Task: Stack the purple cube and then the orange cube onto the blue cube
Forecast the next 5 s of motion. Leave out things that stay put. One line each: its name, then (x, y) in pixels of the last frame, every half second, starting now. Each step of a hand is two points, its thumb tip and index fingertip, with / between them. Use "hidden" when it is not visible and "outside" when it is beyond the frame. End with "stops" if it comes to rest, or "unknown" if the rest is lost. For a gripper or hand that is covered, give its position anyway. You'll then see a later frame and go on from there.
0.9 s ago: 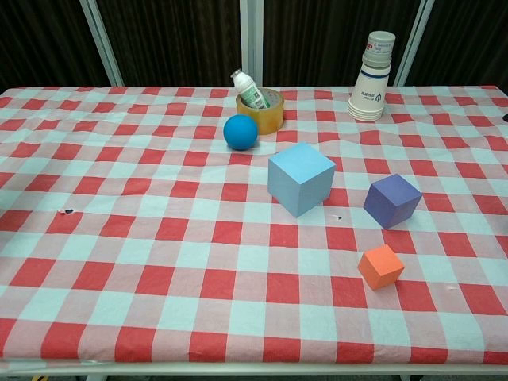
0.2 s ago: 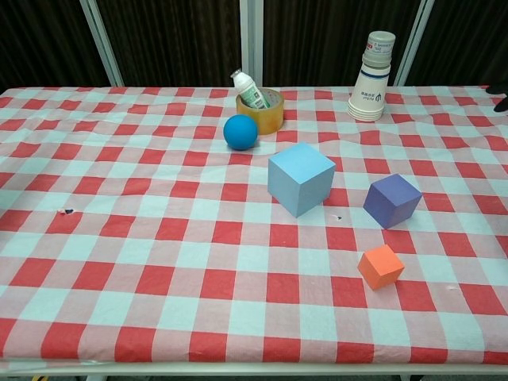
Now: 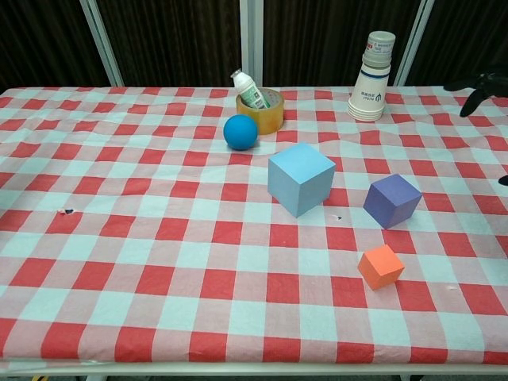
purple cube: (392, 201) (392, 201) (392, 201) (397, 188) (387, 160) (348, 129) (320, 138) (311, 146) stops
five-fingered robot hand: (499, 181)/(444, 87) (468, 195)/(385, 134) (433, 212)/(356, 155) (423, 198)/(353, 135) (405, 166)/(334, 102) (366, 131)/(289, 73) (336, 137)/(261, 89) (327, 145)/(252, 102) (331, 150)/(252, 107) (330, 121)/(237, 63) (414, 167)/(325, 87)

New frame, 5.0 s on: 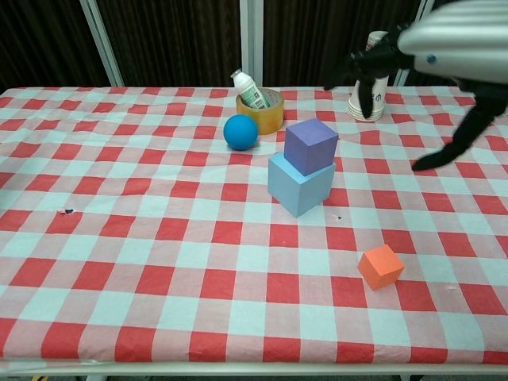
orange cube: (381, 267) (381, 267) (381, 267) (381, 266) (382, 261) (386, 217) (365, 125) (323, 87) (317, 100) (316, 109) (316, 117)
five-fingered robot hand: (414, 167)/(325, 87) (414, 235)/(343, 165) (408, 274)/(346, 211) (396, 281)/(336, 221) (390, 276)/(332, 220) (390, 230)/(330, 177) (370, 135)/(305, 91) (327, 92)/(264, 64) (321, 105)/(261, 80) (321, 114)/(260, 89) (321, 123)/(259, 98)

